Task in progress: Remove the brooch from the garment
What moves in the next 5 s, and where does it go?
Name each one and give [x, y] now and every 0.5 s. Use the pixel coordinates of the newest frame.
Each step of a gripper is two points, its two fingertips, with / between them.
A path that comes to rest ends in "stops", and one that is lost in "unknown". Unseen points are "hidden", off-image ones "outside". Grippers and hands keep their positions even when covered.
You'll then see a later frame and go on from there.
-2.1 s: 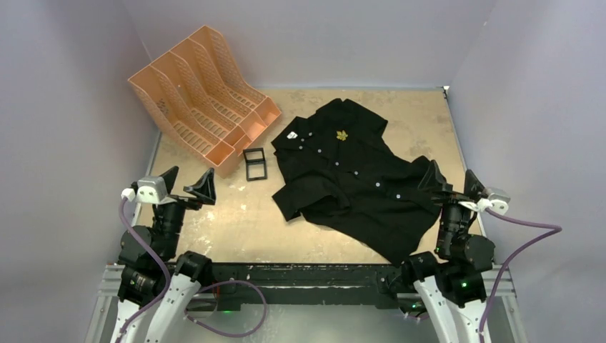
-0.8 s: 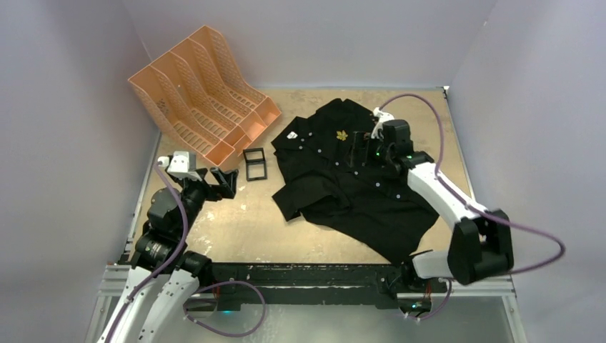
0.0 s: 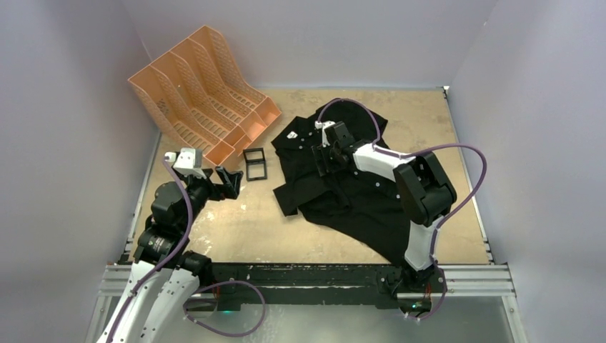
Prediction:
black button-up shirt: [355, 180] [355, 183] [356, 187] [356, 187] [356, 187] [355, 188] [355, 188] [356, 188] [360, 189] [366, 191] [366, 191]
gold leaf brooch: hidden hidden hidden [338, 145] [338, 145] [339, 147] [339, 147] [342, 149] [352, 153] [365, 158] [365, 158]
robot's left gripper: [213, 169]/[241, 171] [225, 169]/[251, 174] [260, 170]/[283, 173] [306, 163]/[327, 167] [301, 186]/[321, 190] [293, 187]/[314, 190] [319, 169]/[338, 177] [305, 195]/[322, 203] [312, 181]/[327, 184] [312, 166]/[330, 171] [302, 183]/[321, 189]
robot's right gripper: [320, 171]/[335, 165] [320, 182]/[332, 177] [327, 171]/[344, 166] [360, 154]/[376, 157] [362, 180]/[376, 186] [373, 180]/[387, 188] [368, 142]/[381, 148] [360, 155]/[371, 160] [371, 179]/[379, 186] [381, 171]/[392, 178] [372, 160]/[383, 165]

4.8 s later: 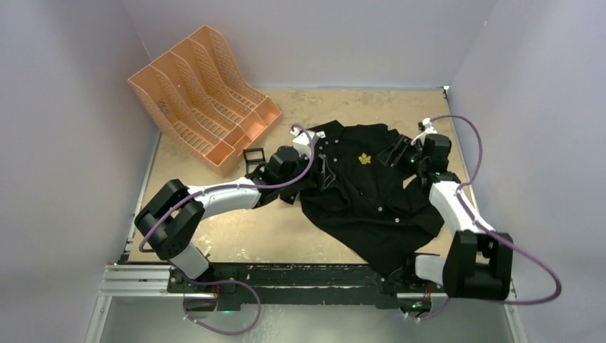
black button-up shirt: [366, 191] [366, 192] [364, 193] [361, 194] [361, 194] [347, 203] [347, 203] [347, 203] [345, 206] stops
gold leaf brooch: [365, 158] [365, 158] [365, 158] [365, 158] [365, 158] [352, 166] [352, 166] [352, 167] [349, 171] stops
robot's left gripper: [316, 169]/[333, 176] [291, 196]/[308, 201] [261, 221]/[276, 219] [311, 170]/[328, 172] [322, 184]/[337, 188] [295, 203]/[311, 207] [329, 161]/[341, 166] [331, 174]/[342, 178] [317, 180]/[328, 184] [314, 169]/[333, 176] [323, 163]/[341, 172]
robot's right gripper: [377, 156]/[388, 161] [368, 168]/[378, 173] [369, 168]/[379, 174] [369, 161]/[380, 166] [369, 163]/[379, 168] [367, 165]/[378, 170] [354, 158]/[361, 161] [355, 174]/[361, 177] [354, 185]/[360, 188] [357, 187]/[366, 191] [353, 166]/[360, 169]

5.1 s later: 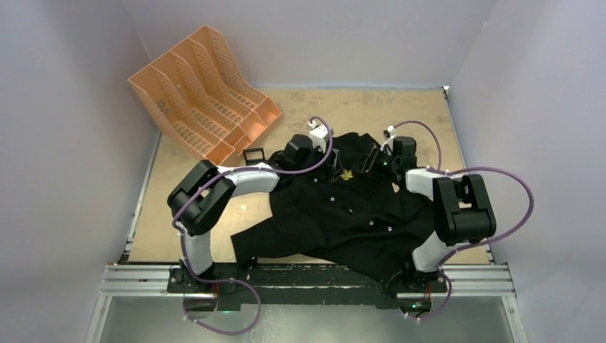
robot's left gripper: [326, 162]/[343, 171] [339, 169]/[346, 173] [340, 175]/[344, 176] [339, 174]/[341, 174] [338, 173]/[341, 173] [344, 170]/[346, 170] [341, 170]/[344, 170] [341, 169]/[343, 170] [340, 169]/[342, 169] [334, 168]/[338, 169] [335, 168]/[337, 169]

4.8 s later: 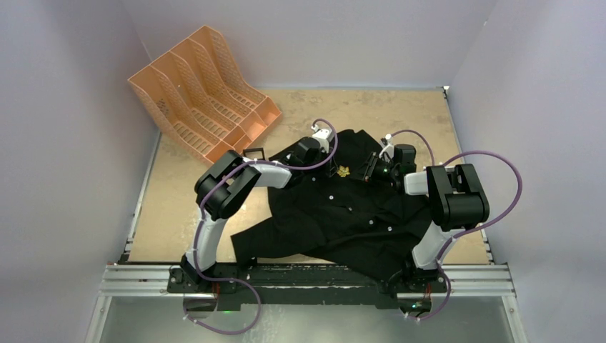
robot's left gripper: [334, 168]/[337, 169] [335, 169]/[337, 169] [335, 169]/[336, 169] [335, 169]/[337, 169] [335, 169]/[336, 169] [326, 169]/[332, 173] [330, 161]/[340, 172] [331, 166]/[339, 178] [333, 166]/[340, 176] [334, 166]/[339, 171] [338, 155]/[342, 159]

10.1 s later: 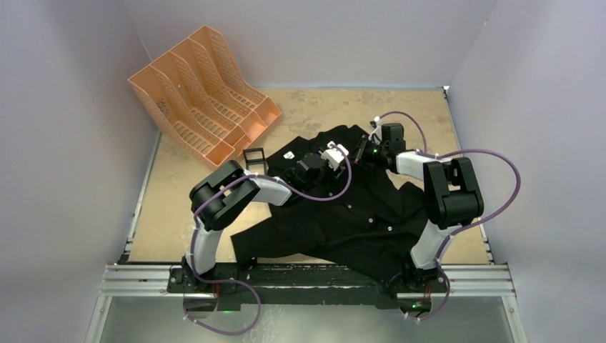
robot's left gripper: [329, 161]/[338, 170] [326, 166]/[335, 175] [335, 159]/[345, 169] [338, 157]/[346, 166] [342, 161]/[344, 163] stops

